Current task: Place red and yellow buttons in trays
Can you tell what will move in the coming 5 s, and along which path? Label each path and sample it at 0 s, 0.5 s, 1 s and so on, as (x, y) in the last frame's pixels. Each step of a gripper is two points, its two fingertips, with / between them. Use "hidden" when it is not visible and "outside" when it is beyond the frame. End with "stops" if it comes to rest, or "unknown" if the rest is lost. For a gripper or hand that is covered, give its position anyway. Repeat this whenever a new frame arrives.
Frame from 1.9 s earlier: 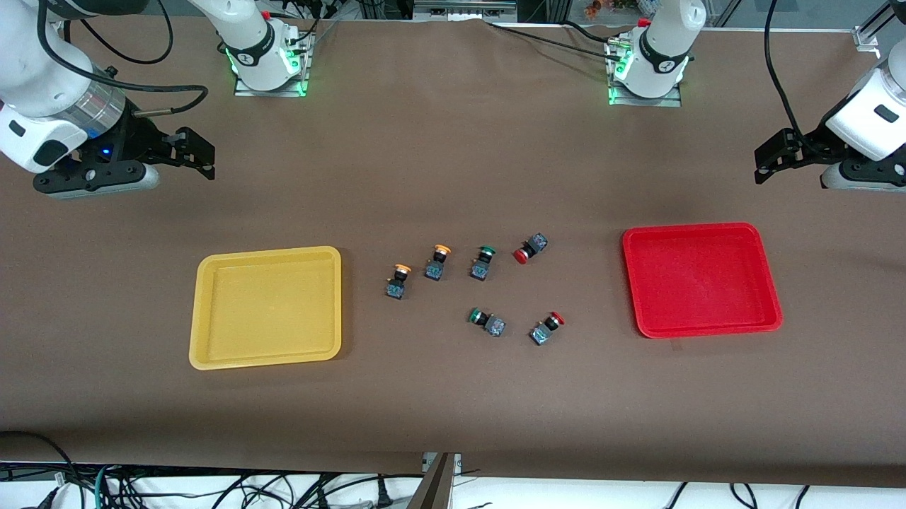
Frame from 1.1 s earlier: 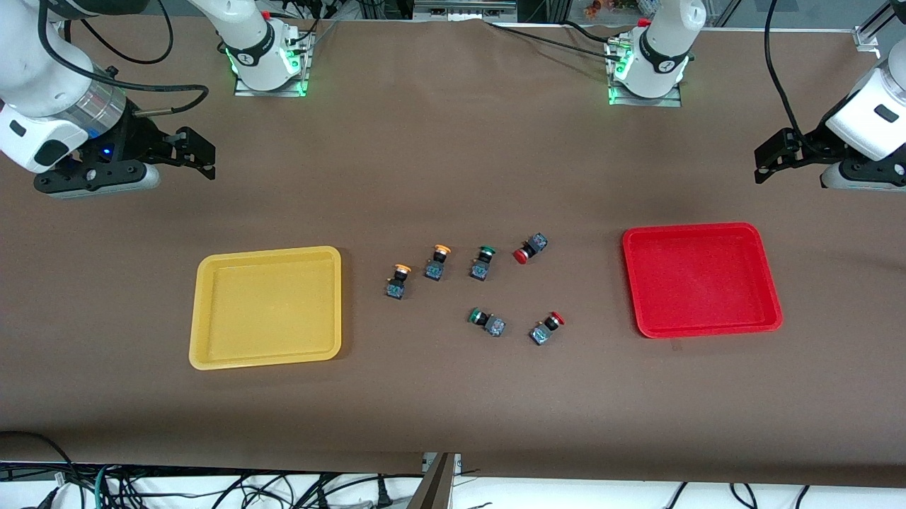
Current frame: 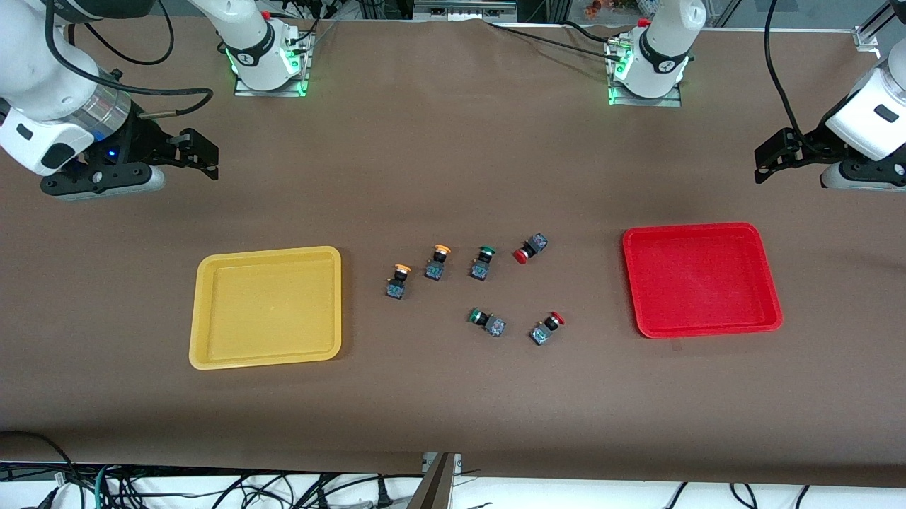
yellow button: (398, 281) (398, 281) (398, 281) (398, 281) (398, 281) (398, 281) (377, 290) (335, 308) (302, 322) hidden (306, 325)
red button: (546, 328) (546, 328) (546, 328) (546, 328) (546, 328) (546, 328) (546, 328) hidden hidden hidden (674, 279)
robot's left gripper: (758, 178)/(818, 182) (758, 178)/(818, 182) (759, 177)/(819, 181) (712, 187)/(765, 194) (606, 286)/(646, 309) (539, 319)/(570, 345) (531, 318)/(561, 343) (537, 326)/(550, 338) (619, 296)/(633, 307) (684, 282)/(698, 292) (664, 270)/(690, 291)
robot's right gripper: (158, 183)/(213, 176) (163, 185)/(218, 177) (211, 213)/(261, 212) (331, 267)/(370, 274) (372, 278)/(407, 288) (386, 282)/(415, 291) (362, 289)/(379, 292) (296, 309)/(316, 308) (287, 314)/(325, 313) (347, 291)/(385, 295) (417, 261)/(452, 270)

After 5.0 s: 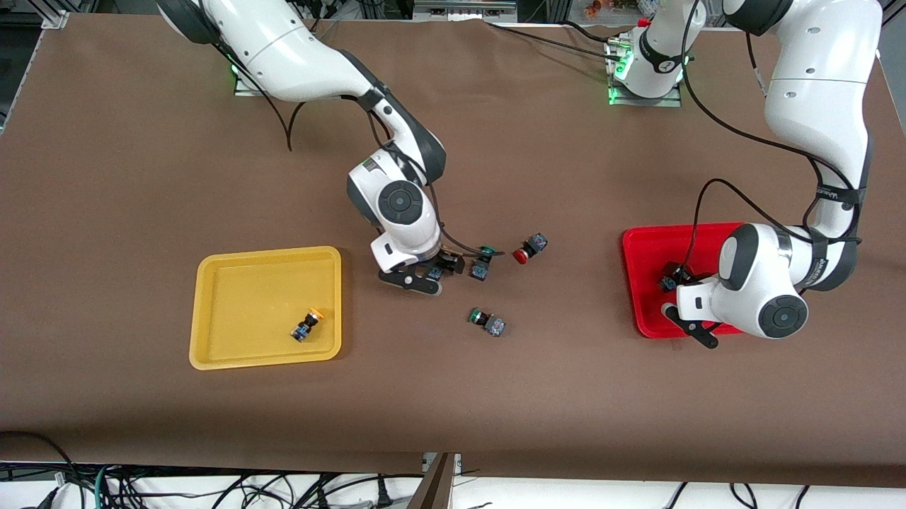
yellow button: (436, 262) (436, 262) (406, 274) hidden hidden (252, 317) stops
red button: (529, 247) (529, 247) hidden hidden hidden hidden hidden hidden hidden (716, 284) (716, 284)
robot's left gripper: (665, 271)/(691, 291) (604, 258)/(635, 280) (518, 238)/(550, 256) (516, 236)/(546, 254) (526, 236)/(554, 258) (527, 236)/(547, 253) (572, 241)/(586, 250) (709, 262)/(724, 273) (715, 272)/(736, 289) (739, 250)/(782, 280) (771, 235)/(829, 251)
robot's right gripper: (415, 261)/(450, 271) (425, 264)/(454, 272) (407, 272)/(423, 275) (291, 306)/(309, 304) (258, 313)/(297, 307) (246, 290)/(291, 285) (170, 218)/(223, 211) (162, 207)/(213, 201) stops

